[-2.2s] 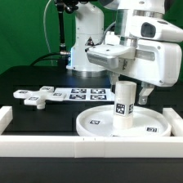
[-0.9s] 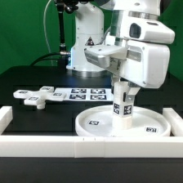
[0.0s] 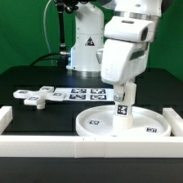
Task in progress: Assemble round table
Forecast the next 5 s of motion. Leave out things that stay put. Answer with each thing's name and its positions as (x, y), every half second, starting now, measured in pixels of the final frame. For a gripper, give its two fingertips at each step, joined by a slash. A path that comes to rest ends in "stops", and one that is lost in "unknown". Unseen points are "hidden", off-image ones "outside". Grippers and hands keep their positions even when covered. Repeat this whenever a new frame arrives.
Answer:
gripper: (120, 100)/(126, 96) (117, 99)/(131, 96) (115, 98)/(133, 97) (116, 97)/(135, 99) (117, 96)/(135, 100) (120, 96)/(132, 100) (126, 96)/(129, 101) (127, 95)/(128, 101) (125, 94)/(134, 101) (118, 94)/(142, 98) (114, 96)/(144, 95)

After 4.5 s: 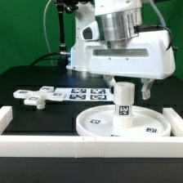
gripper: (118, 94)/(142, 98) (114, 96)/(144, 95) (110, 99)/(141, 94) (115, 100)/(140, 93) (118, 101)/(135, 92) (121, 103)/(128, 93) (125, 103)/(124, 93) (123, 102)/(121, 96) (121, 102)/(125, 95) (117, 101)/(128, 96) (108, 95)/(125, 88)

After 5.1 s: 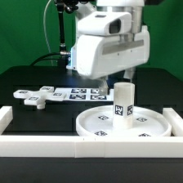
gripper: (102, 90)/(119, 83) (90, 85)/(109, 78) (64, 83)/(83, 78) (58, 84)/(78, 78) (32, 84)/(55, 79) (26, 87)/(51, 84) (26, 91)/(51, 86) (26, 94)/(50, 89) (27, 98)/(51, 93) (28, 100)/(51, 95) (32, 99)/(48, 95)

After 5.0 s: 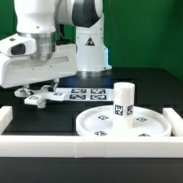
white cross-shaped table base: (41, 96) (64, 81) (87, 67) (105, 63) (121, 62) (123, 66) (125, 71) (125, 75) (125, 80) stops
gripper: (32, 99)/(48, 95) (58, 82)/(75, 79) (82, 66)/(101, 63) (87, 65)/(106, 62) (111, 64)/(129, 61) (114, 68)/(132, 65) (114, 73)/(133, 69) (117, 78)/(134, 74) (115, 83)/(133, 79) stops

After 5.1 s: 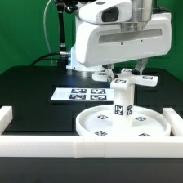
gripper: (115, 83)/(134, 79) (115, 82)/(137, 81) (116, 81)/(137, 83) (120, 80)/(133, 84) (124, 80)/(128, 85) (127, 80)/(128, 87) (128, 68)/(133, 73) (124, 70)/(139, 74) (120, 69)/(147, 70) (114, 72)/(147, 69) (114, 71)/(146, 66)

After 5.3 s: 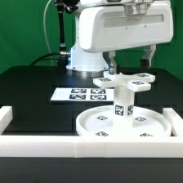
gripper: (118, 73)/(142, 68) (120, 73)/(137, 67) (121, 76)/(129, 70) (120, 79)/(128, 73) (118, 85)/(127, 78) (119, 84)/(125, 79) (116, 84)/(128, 79) (115, 83)/(134, 80) (113, 82)/(135, 81) (114, 81)/(134, 82) (118, 81)/(131, 83)

